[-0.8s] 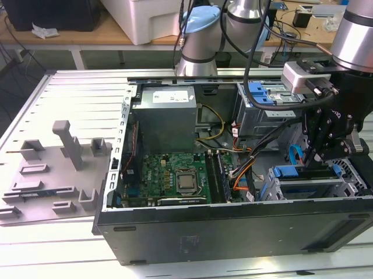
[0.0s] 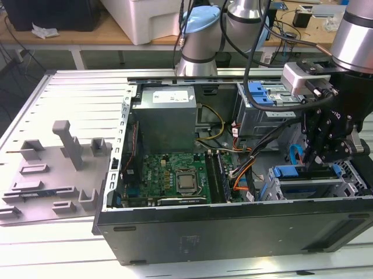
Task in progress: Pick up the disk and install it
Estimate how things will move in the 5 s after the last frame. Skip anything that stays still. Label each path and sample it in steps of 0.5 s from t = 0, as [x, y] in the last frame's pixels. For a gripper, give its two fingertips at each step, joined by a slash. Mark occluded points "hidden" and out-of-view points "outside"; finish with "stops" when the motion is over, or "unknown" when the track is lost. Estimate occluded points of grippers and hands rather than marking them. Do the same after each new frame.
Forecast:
gripper: [311, 161]/[313, 164] [308, 154]/[318, 169] [310, 150]/[322, 166] [312, 147]/[324, 163] [313, 146]/[325, 162] [314, 144]/[327, 160] stops

